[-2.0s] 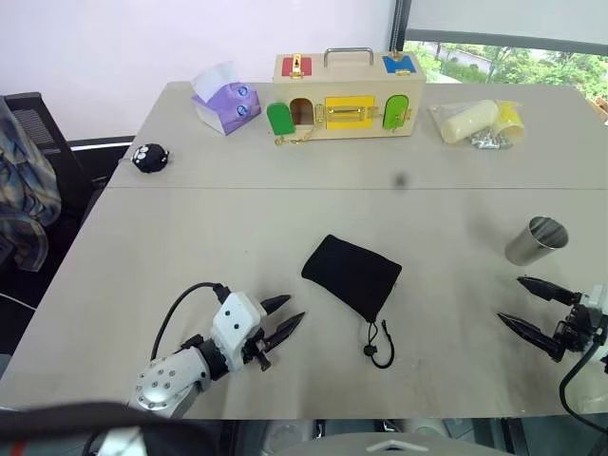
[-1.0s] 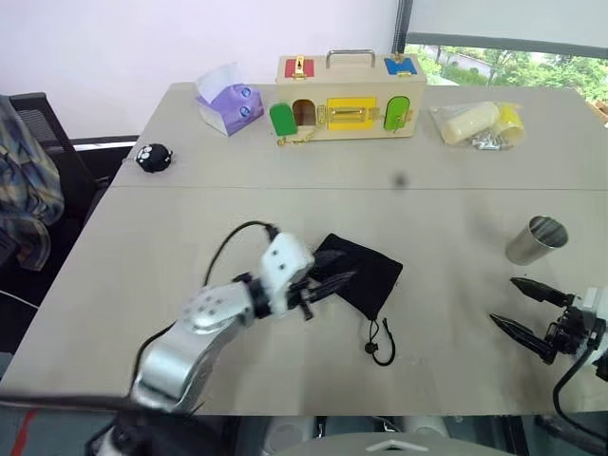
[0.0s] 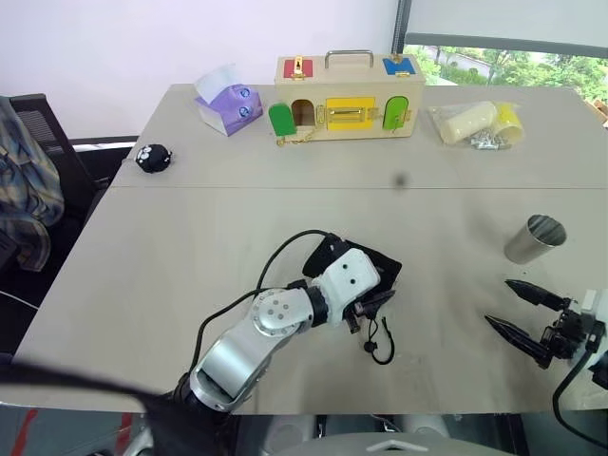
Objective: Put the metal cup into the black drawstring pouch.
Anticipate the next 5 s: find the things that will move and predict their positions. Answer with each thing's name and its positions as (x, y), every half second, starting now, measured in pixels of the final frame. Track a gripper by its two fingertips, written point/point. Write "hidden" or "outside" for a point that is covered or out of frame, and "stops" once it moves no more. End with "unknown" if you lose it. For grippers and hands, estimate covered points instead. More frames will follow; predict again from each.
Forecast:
black drawstring pouch: (353, 274) (351, 269) (344, 247) (336, 227) (334, 199) (329, 196) (324, 196) (329, 192) (350, 188) (360, 188) (356, 185)
metal cup: (536, 240) (536, 240) (536, 240) (536, 240) (536, 240) (539, 238) (543, 236) (520, 220) (435, 178) (413, 165) (403, 182)
left gripper: (385, 273)/(395, 291) (379, 282)/(391, 301) (361, 276)/(365, 282) (350, 242)/(353, 247) (348, 194)/(351, 198) (343, 188)/(346, 192) (337, 187)/(341, 191) (343, 183)/(347, 187) (368, 177)/(371, 182) (376, 174)/(379, 179) (369, 171)/(372, 176)
right gripper: (484, 316)/(504, 281) (481, 318)/(500, 284) (475, 314)/(492, 278) (480, 309)/(495, 267) (509, 221)/(546, 191) (515, 231)/(549, 203) (521, 241)/(552, 213) (501, 223)/(532, 202) (427, 169)/(454, 164) (409, 154)/(434, 155) (398, 170)/(422, 171)

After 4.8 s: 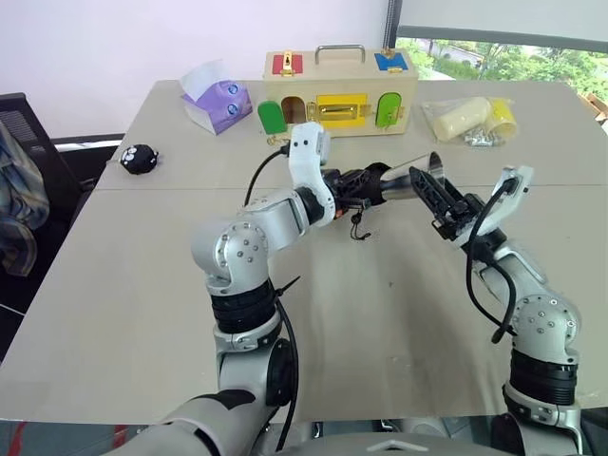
black drawstring pouch: (355, 183) (357, 187) (355, 190) (358, 189) (359, 188) (362, 182) (381, 178) (391, 182) (388, 188) (387, 189) (378, 198)
metal cup: (411, 178) (390, 189) (372, 196) (370, 196) (370, 194) hidden hidden hidden hidden hidden hidden
left gripper: (369, 170)/(371, 175) (371, 173)/(373, 178) (369, 173)/(372, 178) (370, 170)/(373, 174) (370, 168)/(373, 173) (366, 163)/(369, 168) (368, 150)/(372, 154) (374, 123)/(389, 129) (380, 106)/(400, 116) (388, 115)/(401, 122) (391, 148)/(397, 151)
right gripper: (409, 167)/(433, 168) (382, 175)/(405, 176) (385, 185)/(410, 185) (365, 224)/(392, 212) (348, 241)/(362, 230) (411, 139)/(417, 132) (442, 51)/(450, 42) (407, 54)/(415, 47) (384, 70)/(393, 64) (381, 70)/(389, 64) (436, 27)/(444, 25)

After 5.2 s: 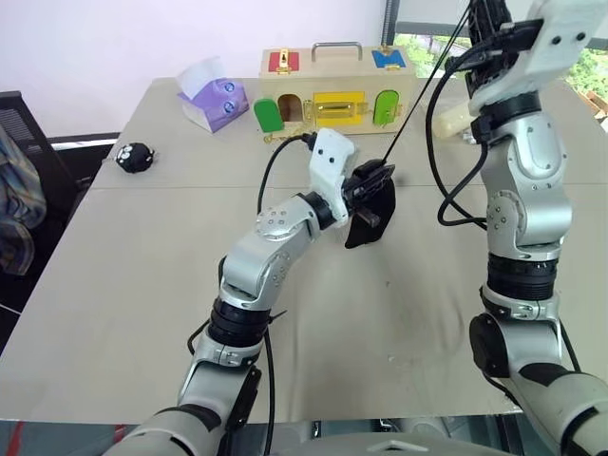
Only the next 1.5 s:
black drawstring pouch: (371, 205) (388, 182) (425, 192) (425, 192)
left gripper: (390, 164)/(395, 167) (374, 194)/(395, 209) (302, 287)/(317, 306) (280, 273)/(297, 289)
right gripper: (473, 0)/(482, 0) (399, 121)/(407, 115) (442, 226)/(445, 220) (465, 267)/(481, 251)

